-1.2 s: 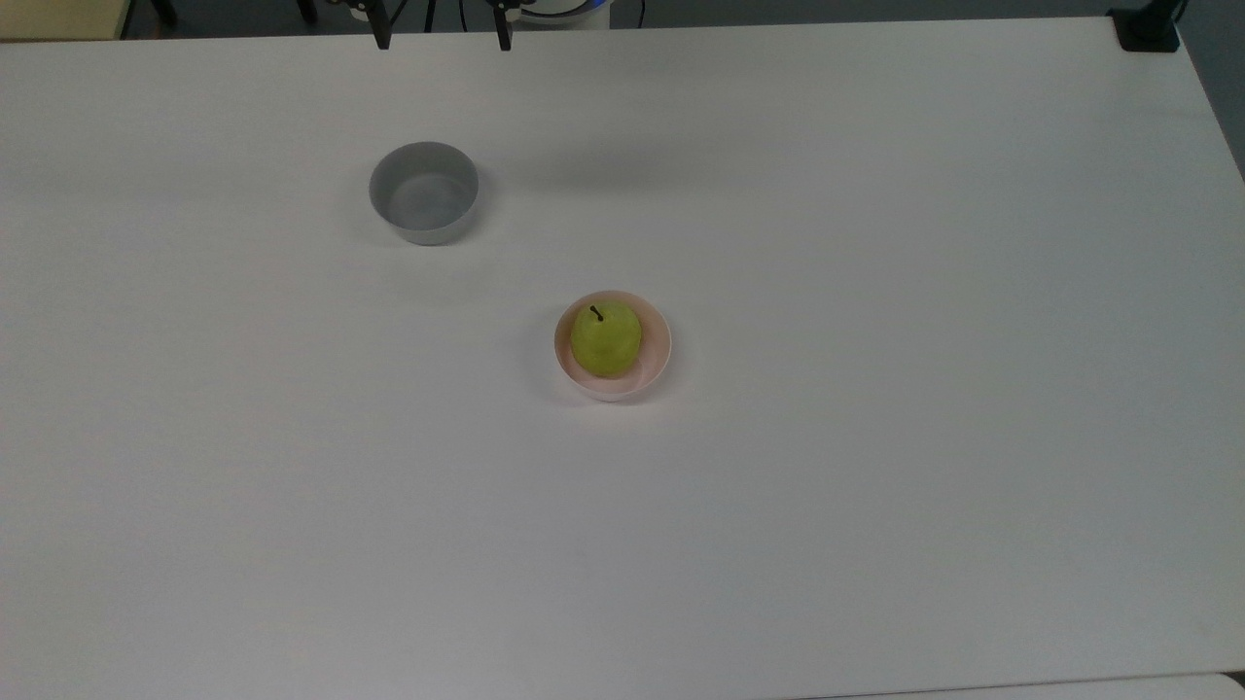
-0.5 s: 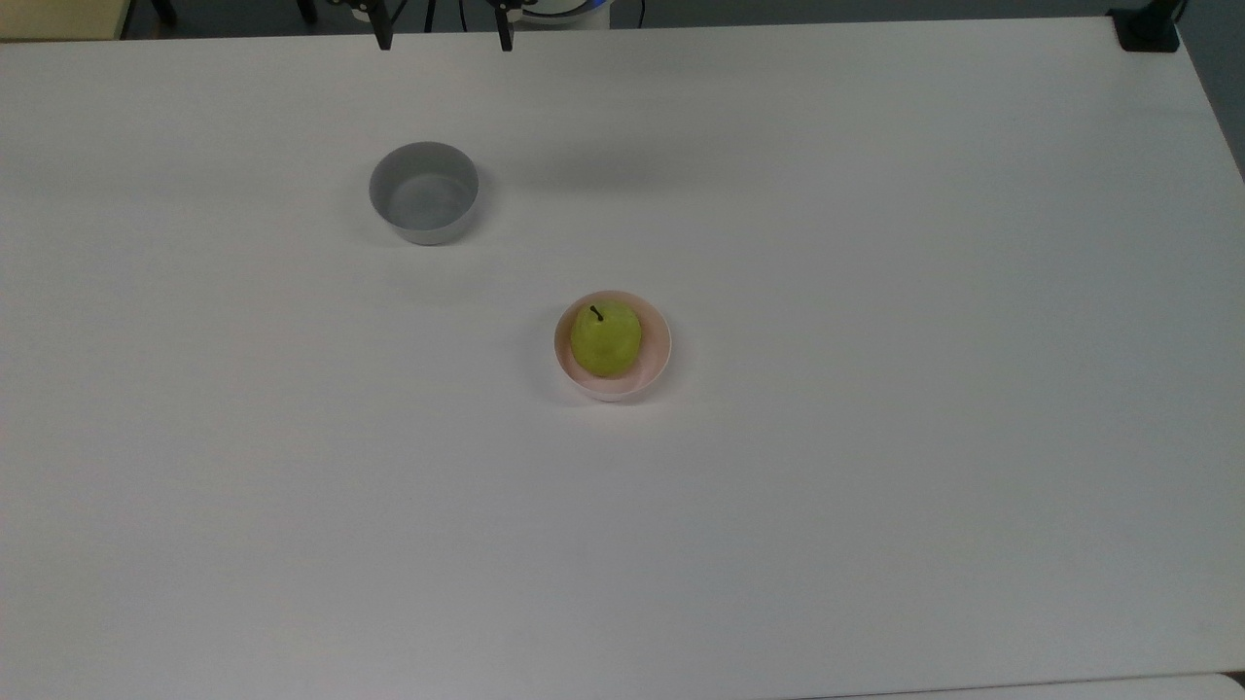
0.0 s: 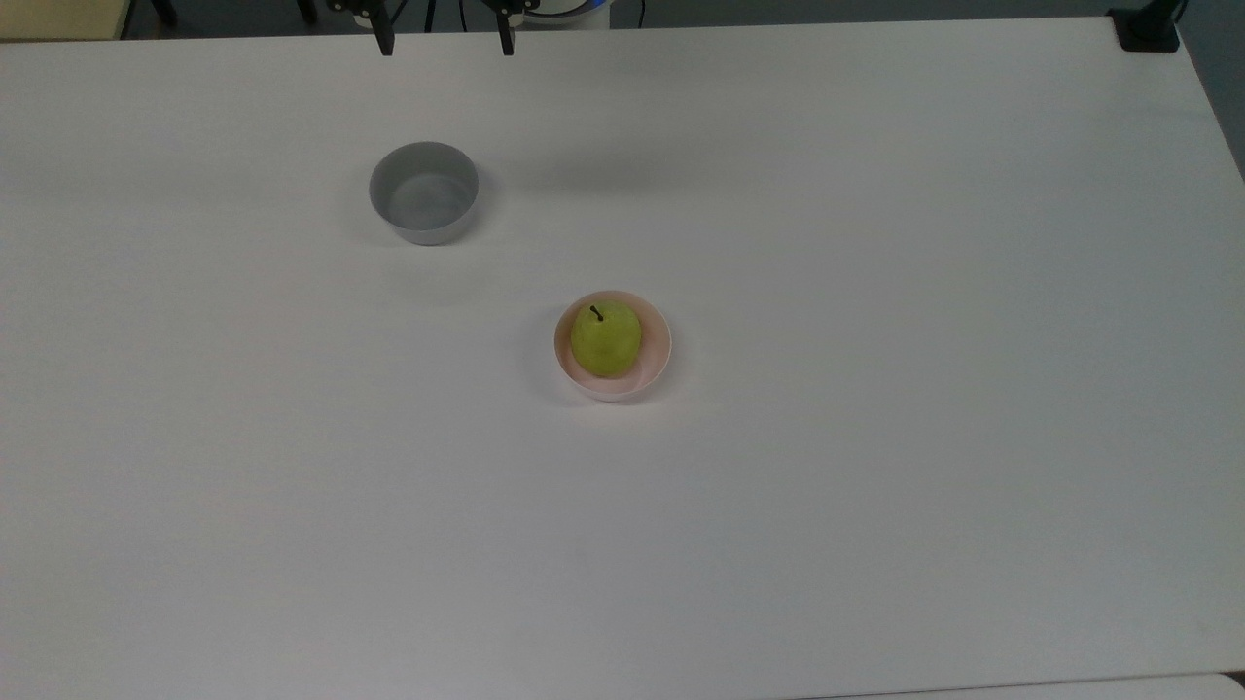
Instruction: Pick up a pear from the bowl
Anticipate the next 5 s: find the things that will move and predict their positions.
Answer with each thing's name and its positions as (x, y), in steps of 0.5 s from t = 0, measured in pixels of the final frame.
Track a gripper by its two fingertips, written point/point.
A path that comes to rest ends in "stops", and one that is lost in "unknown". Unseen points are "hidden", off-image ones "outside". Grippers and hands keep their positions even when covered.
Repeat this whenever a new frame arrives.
green pear: (605, 338) (605, 338) (605, 338) (605, 338) (605, 338) (607, 339) (611, 340) (611, 340) (610, 340) (605, 336) (570, 316)
gripper: (397, 51)/(506, 53) (402, 134)/(509, 120) (506, 229)/(608, 229) (550, 299)/(645, 302) (566, 337)/(656, 338) (574, 360)/(651, 360) (584, 365)/(639, 365) (584, 365)/(639, 365) (584, 365)/(639, 365) (577, 360)/(634, 361) (549, 339)/(610, 341)

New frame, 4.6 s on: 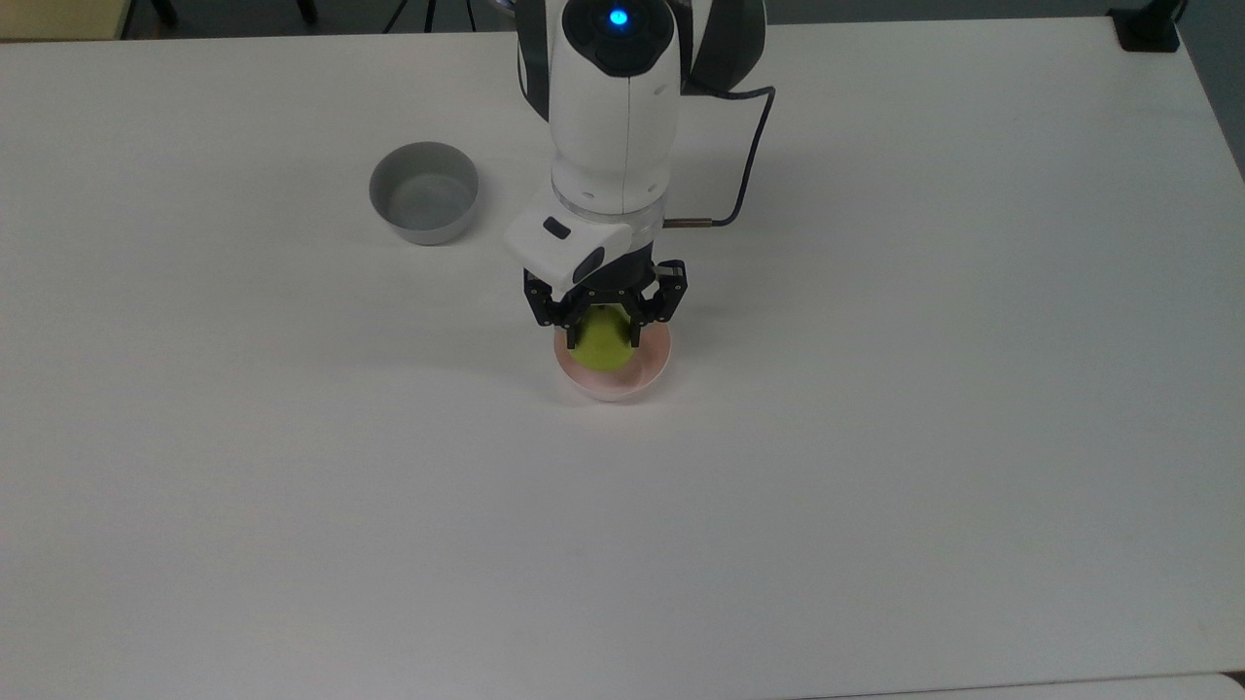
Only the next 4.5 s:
green pear: (603, 332) (558, 310) (418, 278) (297, 255) (247, 277) (251, 309) stops
gripper: (574, 357)/(632, 357) (528, 331)/(590, 332) (398, 291)/(461, 292) (246, 261)/(308, 261) (213, 286)/(270, 285) (215, 321)/(270, 320) (218, 330)/(274, 329) (183, 322)/(274, 322) (191, 213)/(293, 213) (322, 12)/(435, 11)

